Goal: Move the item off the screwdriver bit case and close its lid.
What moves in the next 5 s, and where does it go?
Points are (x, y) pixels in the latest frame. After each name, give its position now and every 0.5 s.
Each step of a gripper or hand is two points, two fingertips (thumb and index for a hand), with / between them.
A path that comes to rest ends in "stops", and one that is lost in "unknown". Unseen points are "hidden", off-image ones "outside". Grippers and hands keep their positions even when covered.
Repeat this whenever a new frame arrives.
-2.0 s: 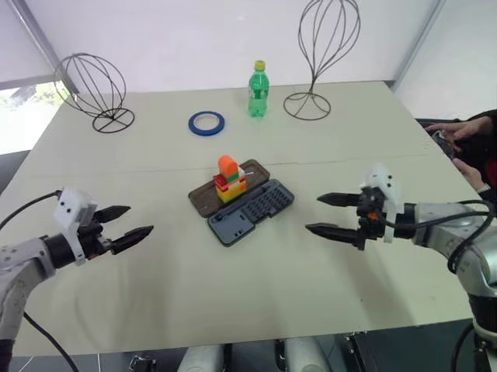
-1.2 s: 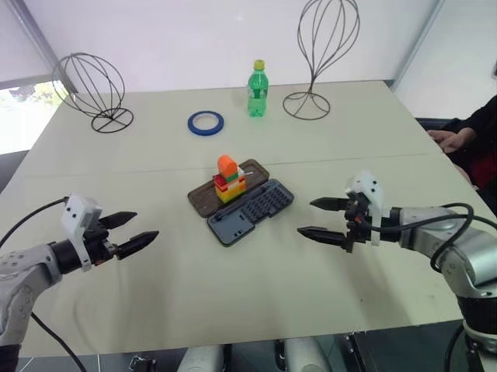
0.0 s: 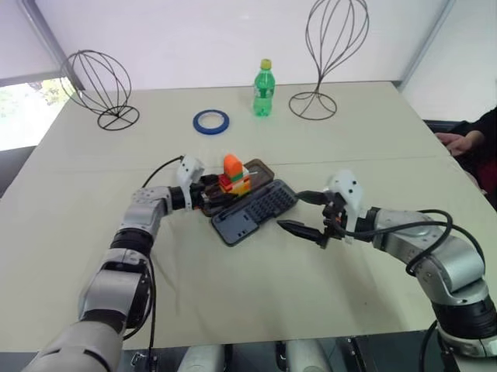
multicolored toy block stack: (235, 177) (179, 175) (109, 173) (47, 181) (46, 203) (43, 206) (47, 200) stops
screwdriver bit case: (245, 202) (246, 202) (247, 202) (246, 202) (245, 203) (242, 204) (247, 202) (245, 203) (245, 205) (240, 215) (231, 233)
left gripper: (226, 177)/(240, 195) (173, 172)/(190, 188) (104, 170)/(124, 180) (41, 177)/(64, 182) (22, 207)/(76, 197) (48, 220)/(86, 213) (141, 182)/(169, 193) (193, 165)/(207, 184) (211, 184)/(216, 194) (209, 183)/(210, 190) (213, 185)/(210, 205)
right gripper: (295, 195)/(276, 222) (292, 195)/(273, 220) (288, 195)/(269, 220) (285, 193)/(266, 218) (285, 192)/(267, 218) (286, 190)/(269, 215) (294, 178)/(277, 204) (305, 183)/(285, 207) (313, 187)/(289, 209) stops
human hand on the left: (448, 148)/(435, 135) (449, 149)/(435, 136) (451, 151)/(437, 137) (450, 150)/(436, 137) (439, 143)/(431, 135) (433, 140)/(426, 132) (442, 145)/(432, 135) (448, 151)/(432, 134) (447, 150)/(432, 135) stops
human hand on the right: (464, 171)/(471, 184) (463, 170)/(471, 183) (463, 169)/(471, 183) (461, 167)/(470, 181) (456, 165)/(464, 177) (451, 161)/(460, 174) (458, 165)/(466, 178) (458, 166)/(467, 179) (459, 168)/(467, 180) (458, 169)/(466, 180) (461, 172)/(468, 182)

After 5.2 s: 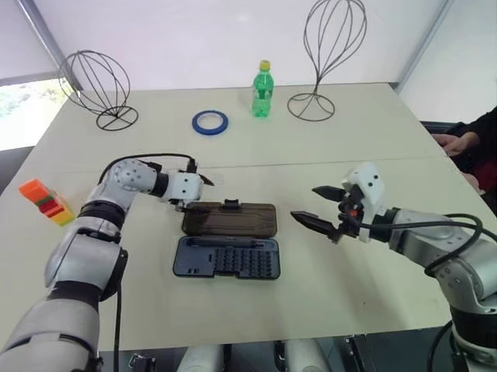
multicolored toy block stack: (47, 202) (45, 204) (42, 206) (42, 208) (45, 210) (48, 211) (48, 211) (43, 210) (40, 210) stops
screwdriver bit case: (228, 241) (227, 241) (226, 241) (225, 241) (225, 242) (225, 237) (224, 234) (222, 234) (222, 235) (223, 246) (224, 256)
left gripper: (214, 185)/(210, 211) (205, 207)/(202, 230) (194, 241)/(194, 252) (189, 261)/(190, 265) (192, 260)/(193, 263) (193, 258)/(194, 262) (192, 244)/(193, 247) (189, 212)/(191, 215) (192, 204)/(192, 208) (198, 205)/(200, 208) (198, 216)/(200, 219)
right gripper: (311, 189)/(290, 212) (301, 181)/(281, 204) (289, 171)/(269, 193) (275, 175)/(259, 197) (256, 198)/(249, 214) (253, 195)/(253, 205) (252, 194)/(257, 199) (253, 193)/(256, 199) (257, 173)/(255, 184) (288, 95)/(274, 125) (251, 182)/(241, 202)
human hand on the left: (445, 148)/(432, 136) (442, 146)/(429, 134) (440, 146)/(427, 133) (439, 146)/(425, 132) (438, 149)/(422, 134) (440, 153)/(424, 137) (441, 156)/(425, 138) (440, 153)/(424, 135) (439, 150)/(423, 134) outside (445, 134)/(424, 127)
human hand on the right: (462, 174)/(468, 183) (458, 170)/(466, 181) (454, 165)/(462, 178) (451, 163)/(461, 176) (450, 167)/(461, 180) (450, 167)/(460, 180) (450, 167)/(460, 180) (451, 168)/(460, 181) (452, 169)/(461, 181) outside (454, 162)/(463, 174)

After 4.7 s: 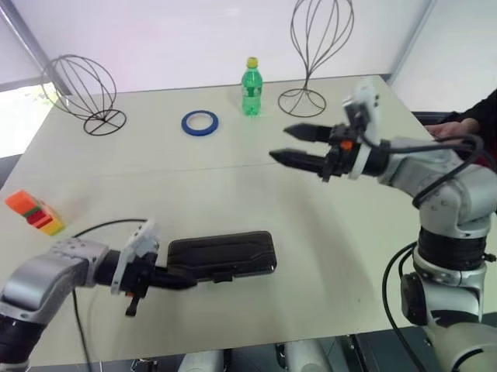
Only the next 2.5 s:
multicolored toy block stack: (35, 212) (40, 208) (40, 208) (40, 208) (40, 209) (46, 206)
left gripper: (196, 280)/(197, 284) (200, 174)/(201, 177) (235, 211)/(235, 214) (232, 222)/(232, 226) (228, 226)/(228, 230) (226, 225)/(224, 229)
right gripper: (283, 129)/(269, 153) (230, 217)/(222, 234) (227, 252)/(214, 270) (226, 262)/(220, 271) (219, 264)/(216, 270) (217, 259)/(214, 263)
human hand on the left: (438, 136)/(425, 128) (450, 133)/(424, 126) (456, 146)/(436, 142) (444, 146)/(432, 140) (438, 146)/(428, 140) (442, 150)/(429, 143)
human hand on the right: outside (454, 162)/(463, 174) (450, 157)/(461, 172) (447, 154)/(456, 167) (442, 154)/(452, 166) (444, 158)/(454, 170)

